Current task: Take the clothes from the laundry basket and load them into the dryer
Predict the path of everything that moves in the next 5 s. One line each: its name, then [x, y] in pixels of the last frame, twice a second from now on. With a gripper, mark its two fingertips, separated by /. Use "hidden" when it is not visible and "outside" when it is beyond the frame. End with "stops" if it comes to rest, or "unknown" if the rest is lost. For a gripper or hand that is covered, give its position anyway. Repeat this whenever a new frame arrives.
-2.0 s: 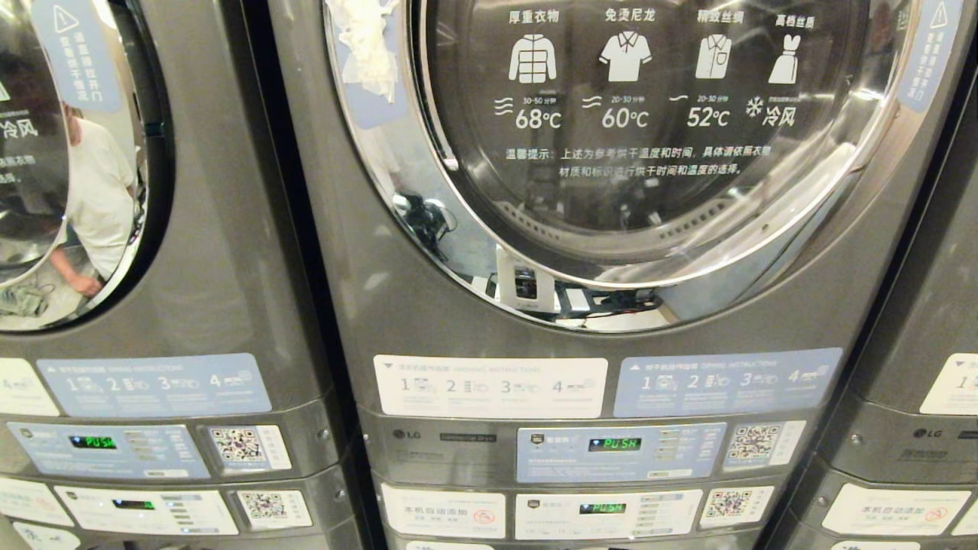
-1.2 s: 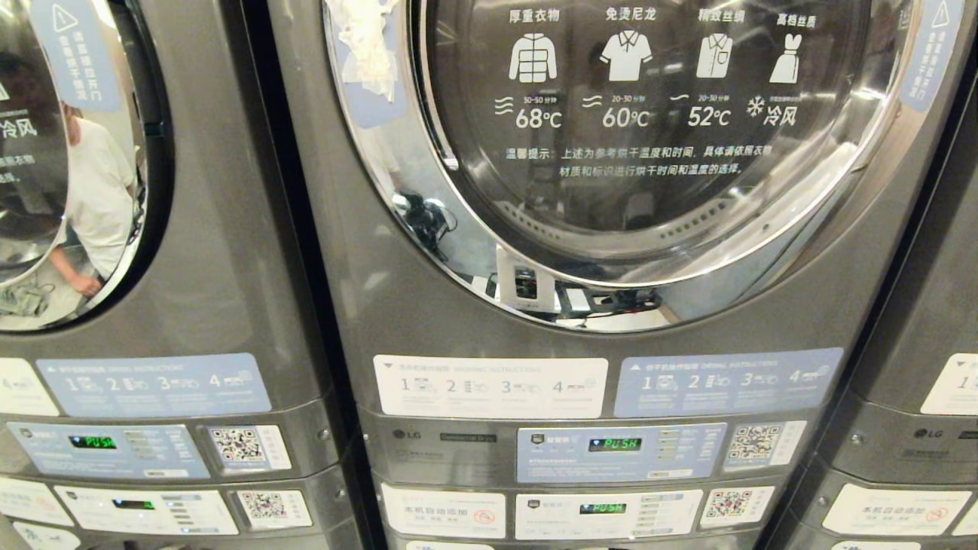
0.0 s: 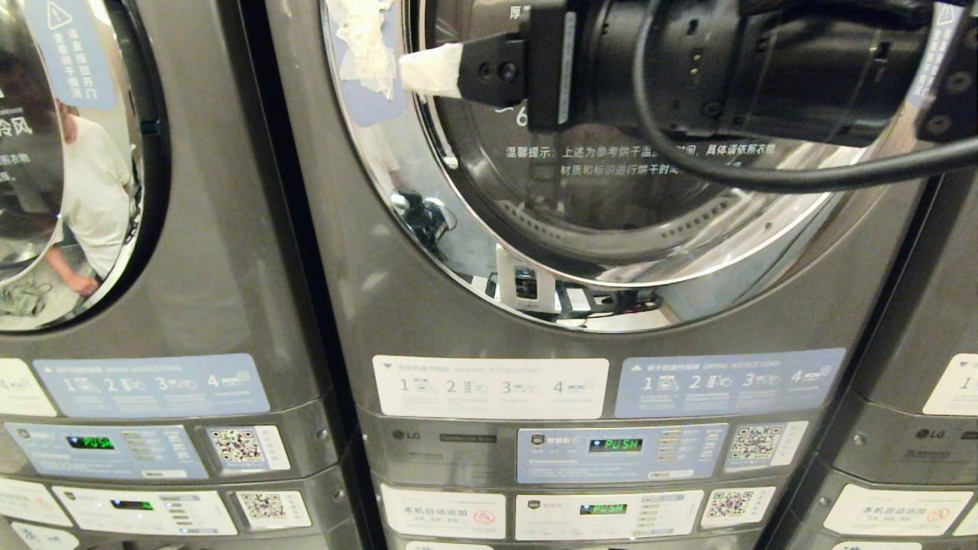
round glass dryer door: [639, 69] [639, 69] [639, 69] [636, 69] [630, 72] [624, 76] [621, 83] [620, 89] stops
right gripper: [399, 72]/[403, 60] [339, 121]/[375, 114] [325, 151]/[420, 112] [282, 140]/[410, 90] [278, 186]/[422, 112] [325, 216]/[439, 123] [632, 207]/[606, 89] [848, 199]/[724, 64] outside outside outside

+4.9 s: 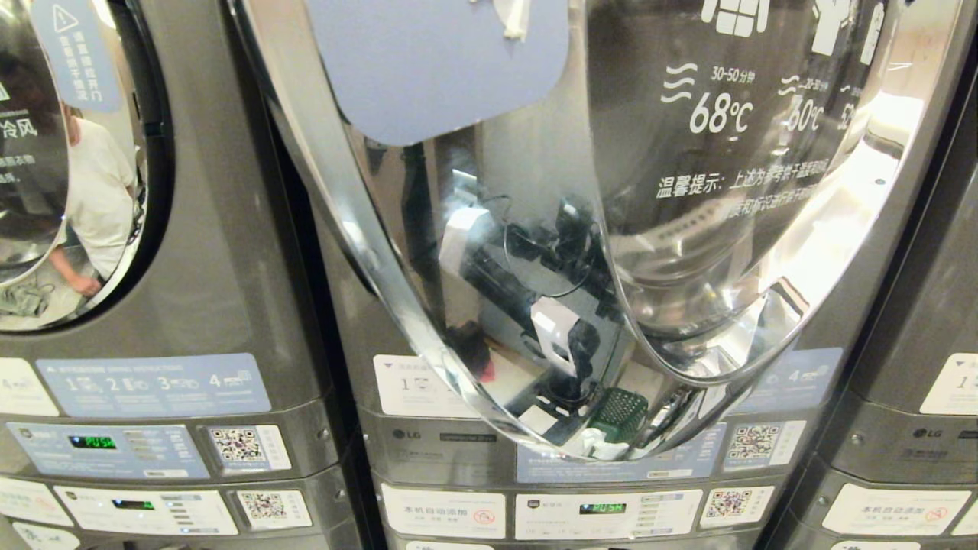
round glass dryer door: [623, 95] [623, 95] [623, 95] [623, 95] [623, 95] [625, 81] [619, 73] [596, 72] [509, 69] [421, 66] [346, 64]

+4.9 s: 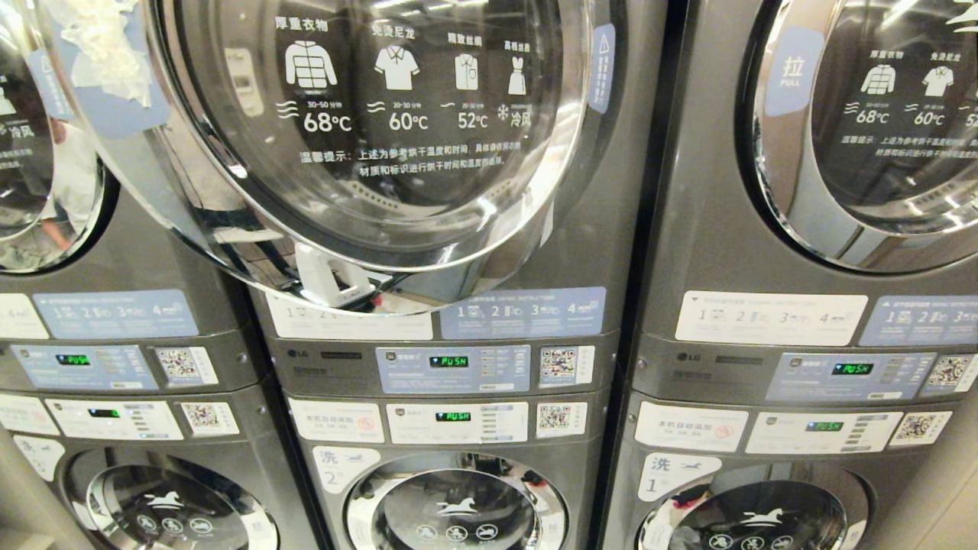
round glass dryer door: [345, 64] [347, 64] [347, 64] [347, 64] [347, 64] [346, 64] [342, 66] [341, 69] [345, 71] [348, 73] [369, 78]
left gripper: outside outside outside outside [64, 116]/[55, 102] [103, 130]/[95, 116] [109, 157]/[101, 142] [115, 185]/[105, 167] [132, 207]/[120, 187] [148, 229]/[135, 208] [183, 253]/[167, 230]

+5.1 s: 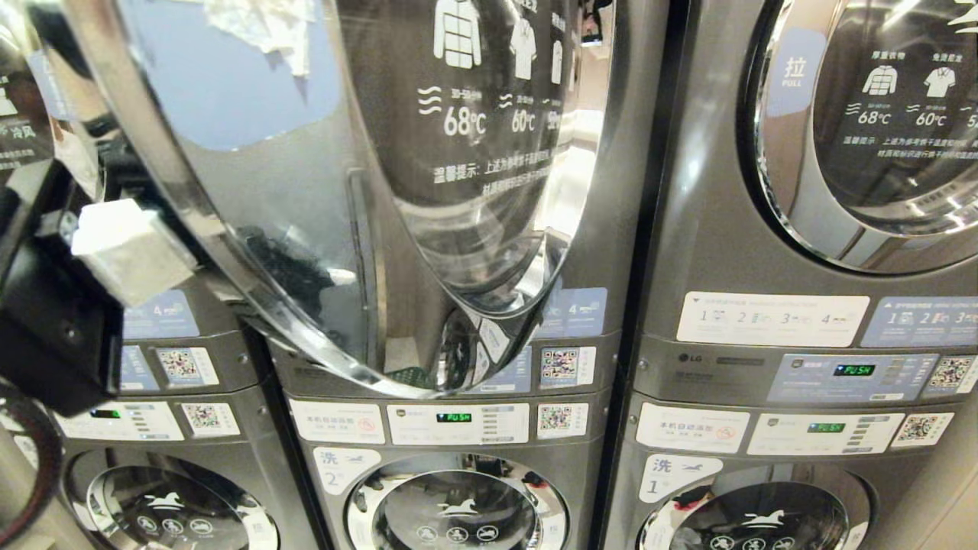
round glass dryer door: [376, 79] [614, 98] [821, 99] [845, 92] [842, 84] [844, 80] [843, 77] [835, 73] [829, 71] stops
left gripper: [194, 260]/[177, 235] [511, 267]/[508, 244] [697, 249]/[693, 231] [530, 302]/[525, 286] [310, 367]/[304, 352] [180, 432]/[174, 418] outside outside outside outside outside

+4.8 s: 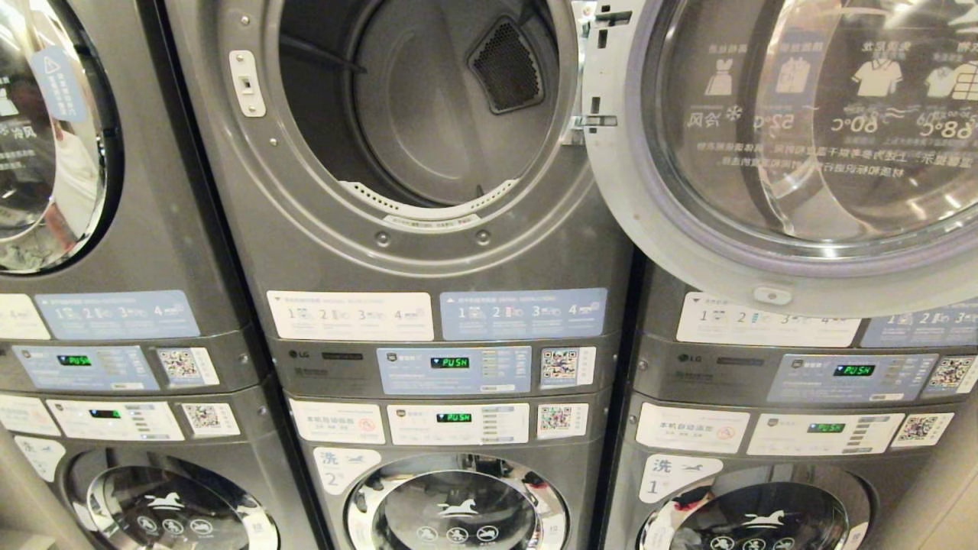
round glass dryer door: [825, 70] [825, 70] [792, 68] [757, 66] [721, 64] [698, 63] [685, 65] stops

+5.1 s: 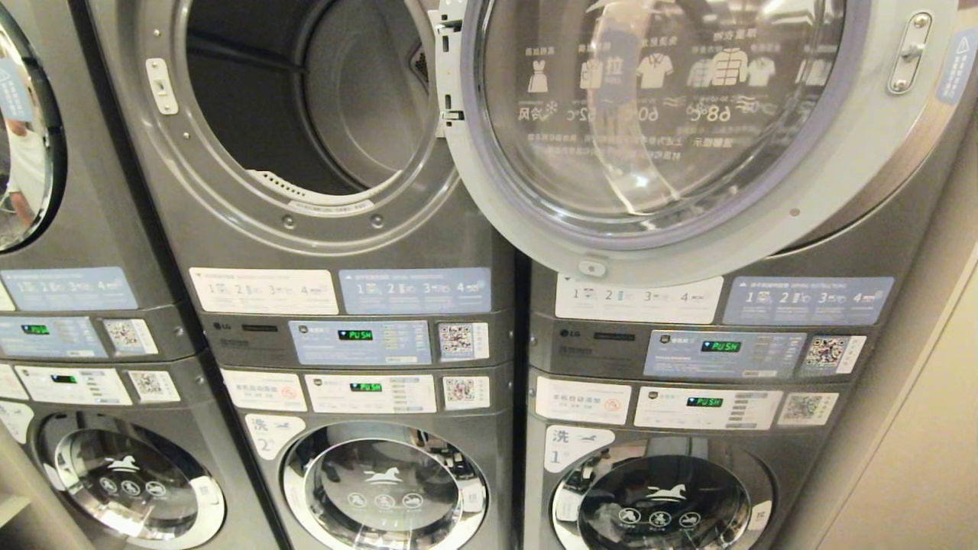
round glass dryer door: [678, 60] [680, 54] [681, 48] [683, 42] [684, 37] [686, 30] [689, 24] [691, 19] [694, 14] [695, 9] [690, 5]

